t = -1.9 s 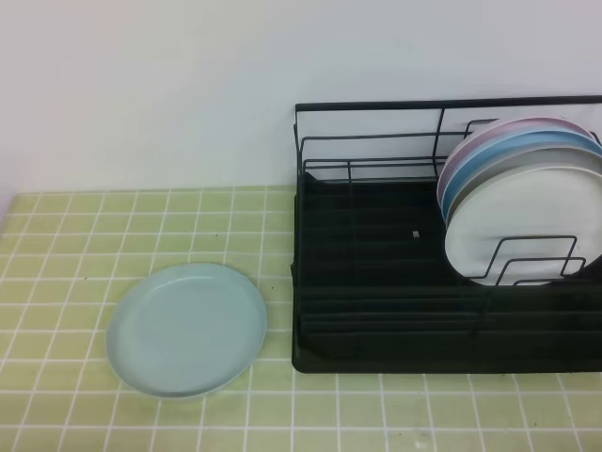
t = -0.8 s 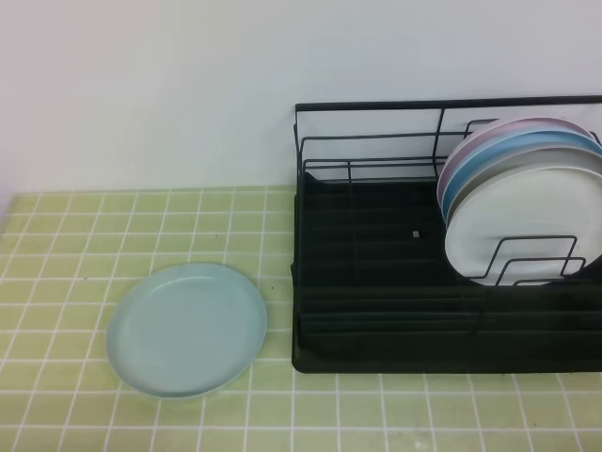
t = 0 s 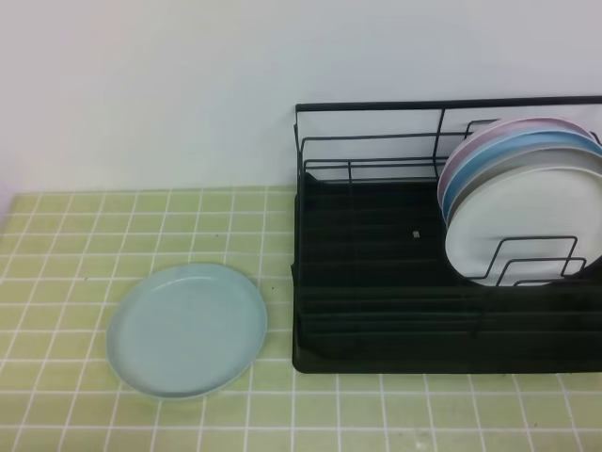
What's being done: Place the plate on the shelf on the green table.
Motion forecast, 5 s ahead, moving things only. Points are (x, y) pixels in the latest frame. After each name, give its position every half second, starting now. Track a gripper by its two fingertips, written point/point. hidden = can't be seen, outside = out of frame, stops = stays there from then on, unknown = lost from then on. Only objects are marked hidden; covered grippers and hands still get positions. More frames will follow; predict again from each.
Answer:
pale green plate: (186, 331) (186, 331) (186, 331) (186, 331) (186, 331) (186, 331) (186, 331) (186, 331) (186, 331) (192, 329) (171, 244)
left gripper: outside outside outside outside outside outside (120, 286)/(69, 293) (135, 325)/(86, 331) (129, 338)/(99, 341) (122, 333)/(109, 333) (96, 229)/(87, 232)

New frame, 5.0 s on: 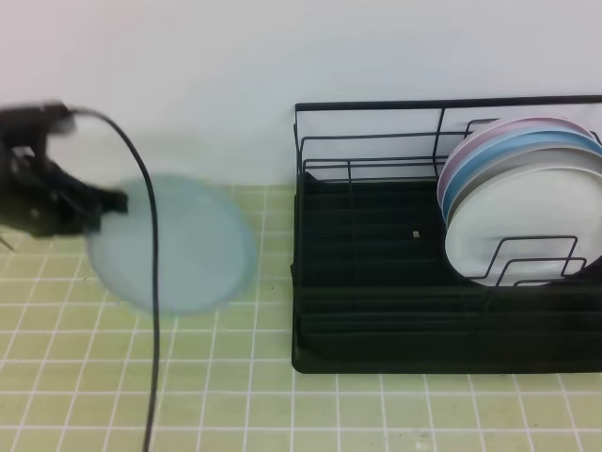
pale green plate: (171, 244) (328, 141) (429, 114) (492, 137) (523, 150) (546, 162) (555, 179) (541, 203) (526, 201) (516, 170) (521, 176)
left gripper: (96, 229)/(87, 232) (210, 91)/(206, 100) (306, 50)/(298, 53) (390, 73)/(371, 64) (305, 97)/(279, 80) (154, 116)/(134, 98) (63, 136)/(47, 119) (64, 158)/(48, 144) (63, 173)/(47, 160) (62, 176)/(46, 163) (64, 183)/(49, 170)
right gripper: outside outside outside (594, 171)/(598, 181) outside outside outside outside (560, 163)/(567, 168) (554, 133)/(562, 137) (563, 140)/(569, 144)

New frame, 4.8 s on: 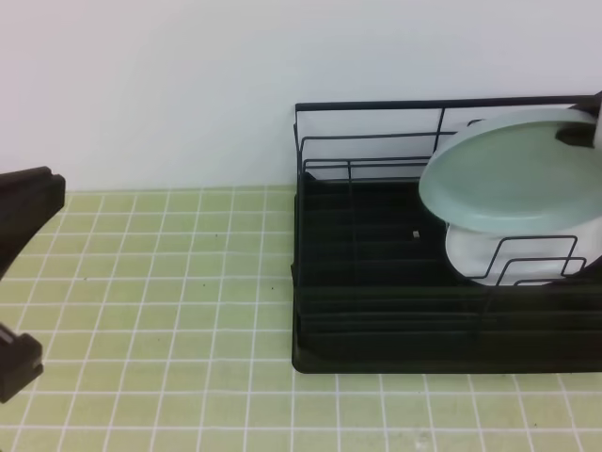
pale green plate: (516, 171) (532, 184) (539, 203) (531, 226) (530, 241) stops
left gripper: (64, 183)/(49, 170) (63, 183)/(49, 170) (63, 184)/(49, 171) (64, 188)/(49, 176) (64, 190)/(49, 178) (64, 190)/(49, 178) (45, 180)/(30, 168) outside outside (87, 329)/(71, 316) (112, 309)/(98, 296)
right gripper: (557, 136)/(563, 139) (575, 148)/(581, 153) (580, 165)/(586, 171) (562, 185)/(569, 191) (559, 200)/(567, 205) (567, 191)/(574, 198) outside outside outside outside outside

